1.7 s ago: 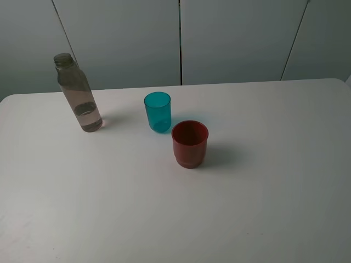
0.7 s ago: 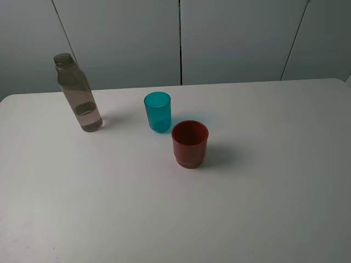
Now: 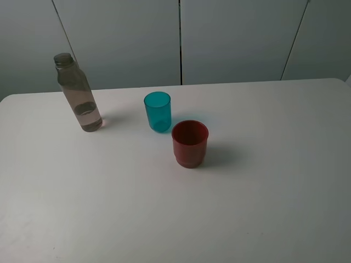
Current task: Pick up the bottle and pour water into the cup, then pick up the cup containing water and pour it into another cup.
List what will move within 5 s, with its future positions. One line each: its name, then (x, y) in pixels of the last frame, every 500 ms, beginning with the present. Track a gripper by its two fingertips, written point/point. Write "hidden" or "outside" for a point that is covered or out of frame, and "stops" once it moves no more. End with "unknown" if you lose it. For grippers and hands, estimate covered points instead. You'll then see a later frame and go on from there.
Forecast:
smoky transparent bottle: (78, 93) (78, 93) (78, 93) (78, 93) (78, 93) (78, 93) (78, 93) (79, 92) (89, 90) (105, 86) (115, 91)
black robot gripper: outside outside (70, 82)/(46, 76) (76, 100)/(47, 98) (85, 102)/(55, 101) (93, 94)/(63, 94) (100, 88)/(70, 88) (99, 88)/(72, 88) (107, 89)/(84, 83) (121, 91)/(100, 75) (130, 100)/(117, 78)

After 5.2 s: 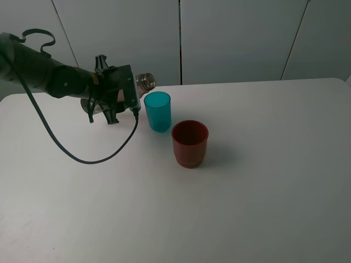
smoky transparent bottle: (115, 95) (115, 94) (117, 78) (118, 77) (119, 70) (117, 69) (118, 69) (118, 68) (119, 67) stops
black robot gripper: (128, 106)/(120, 81) (126, 105)/(121, 79) (127, 90)/(125, 64) (126, 90)/(129, 64) (127, 83)/(131, 57) (124, 82)/(131, 58) (124, 81)/(132, 58) (124, 81)/(133, 58) (124, 81)/(134, 59) (123, 81)/(136, 60) (121, 79)/(135, 58)

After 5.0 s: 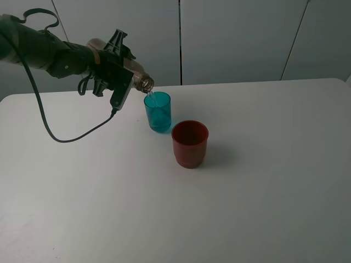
smoky transparent bottle: (118, 65) (119, 61) (119, 60) (120, 57) (121, 54) (122, 52) (120, 58) (117, 61) (96, 66) (75, 72) (77, 86)
black robot gripper: (121, 78)/(135, 58) (121, 74)/(137, 53) (121, 73)/(137, 53) (121, 70)/(139, 50) (122, 67)/(140, 48) (123, 64)/(141, 46) (124, 69)/(136, 50) (131, 69)/(120, 46) (115, 69)/(93, 57) (94, 71)/(69, 65) (95, 84)/(71, 79)

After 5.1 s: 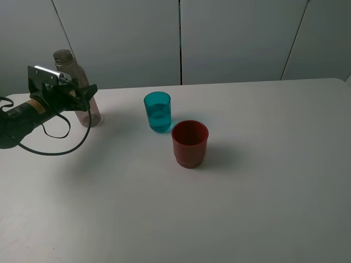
black robot gripper: (97, 87)/(72, 82) (98, 86)/(68, 80) (91, 62)/(61, 54) (93, 32)/(64, 21) (123, 33)/(92, 23) (152, 63)/(120, 52) (160, 89)/(130, 79) (159, 113)/(133, 103) (158, 123)/(134, 110) (160, 122)/(136, 110) (165, 118)/(140, 105)

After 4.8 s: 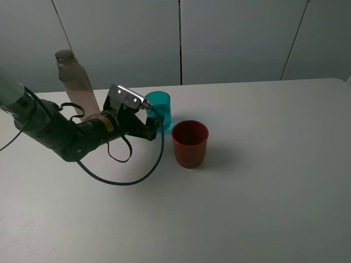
teal translucent cup: (158, 111) (156, 108) (156, 108) (156, 108) (159, 107) (163, 106) (165, 105) (166, 104) (166, 100) (164, 93) (162, 92)
black robot gripper: (164, 118)/(139, 105) (168, 118)/(142, 105) (170, 116)/(144, 103) (174, 108)/(147, 97) (178, 107)/(152, 96) (182, 110)/(156, 98) (184, 105)/(159, 94) (183, 104)/(160, 94) (183, 101)/(161, 89) (182, 97)/(161, 83) (177, 102)/(161, 81)

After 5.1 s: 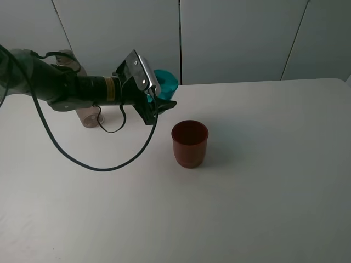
teal translucent cup: (161, 91) (159, 93) (165, 98) (169, 102) (169, 101) (170, 100) (171, 100) (174, 99) (178, 99) (182, 98) (182, 98)
black robot gripper: (177, 103)/(161, 81) (172, 110)/(162, 81) (176, 116)/(171, 84) (177, 120)/(176, 88) (175, 119)/(179, 88) (174, 118)/(181, 88) (173, 118)/(183, 89) (175, 116)/(188, 87) (177, 115)/(193, 86) (180, 113)/(197, 85) (178, 112)/(199, 85)

